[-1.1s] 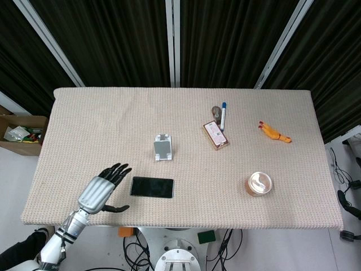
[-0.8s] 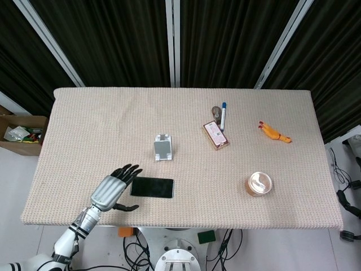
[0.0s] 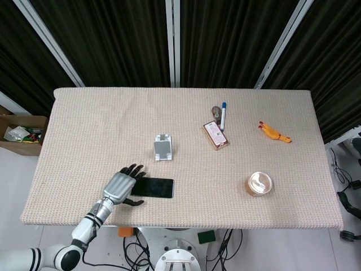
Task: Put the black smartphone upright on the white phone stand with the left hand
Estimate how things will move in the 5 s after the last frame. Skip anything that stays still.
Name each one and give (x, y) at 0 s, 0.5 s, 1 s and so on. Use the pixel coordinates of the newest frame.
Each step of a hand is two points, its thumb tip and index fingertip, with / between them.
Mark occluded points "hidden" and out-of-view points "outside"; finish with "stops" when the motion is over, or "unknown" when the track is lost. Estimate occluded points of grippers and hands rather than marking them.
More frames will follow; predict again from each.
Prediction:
black smartphone: (152, 187) (152, 187) (152, 187) (152, 188) (152, 187) (150, 180) (140, 153) (145, 146) (159, 144) stops
left robot hand: (144, 202)/(146, 173) (149, 197)/(149, 172) (148, 199)/(148, 174) (142, 195)/(148, 173) (140, 192)/(149, 171) (136, 186)/(147, 166) (127, 156)/(141, 141) (141, 151)/(157, 148) (152, 148)/(171, 148) (152, 144)/(173, 142) (152, 145)/(173, 143)

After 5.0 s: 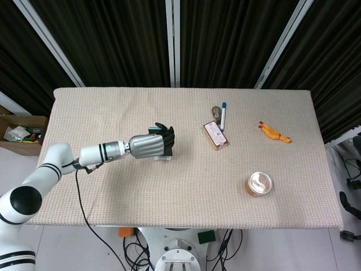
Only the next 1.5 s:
left robot hand: (152, 145)/(173, 143) (152, 148)/(173, 147) (152, 147)/(175, 145) (150, 147)/(179, 140)

